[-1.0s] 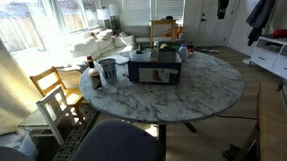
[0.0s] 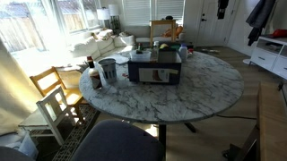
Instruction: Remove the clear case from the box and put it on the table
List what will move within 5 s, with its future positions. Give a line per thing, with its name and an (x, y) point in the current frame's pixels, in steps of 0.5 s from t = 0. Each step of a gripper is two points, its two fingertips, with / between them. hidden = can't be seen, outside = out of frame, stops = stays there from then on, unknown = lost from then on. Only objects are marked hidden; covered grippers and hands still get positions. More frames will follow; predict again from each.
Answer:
clear plastic case with cups and a bottle: (143, 66) (143, 66) (143, 66) (143, 66) (143, 66) (143, 66) (144, 66) (145, 66) (146, 62) (149, 55) (159, 42)
gripper: (220, 16)/(221, 19) (205, 21)/(199, 20) (187, 34)/(176, 34) (180, 38)/(166, 38) (176, 43)/(162, 43) (169, 51)/(155, 51) (163, 57)/(154, 57) (159, 58)/(158, 58) (159, 56)/(158, 56) (163, 47)/(162, 47) (175, 34)/(175, 34)

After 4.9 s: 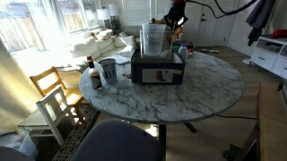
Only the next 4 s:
clear plastic case with cups and a bottle: (157, 42) (174, 37) (196, 35) (213, 35) (211, 40) (202, 50) (196, 55) (194, 57) (192, 58)
gripper: (173, 36)/(173, 36) (193, 30)/(193, 30) (220, 29)/(219, 29) (238, 31)/(237, 31) (234, 38)/(234, 38) (220, 50)/(219, 49) (213, 53)/(212, 53) (208, 55)/(207, 55) (207, 48)/(199, 46)

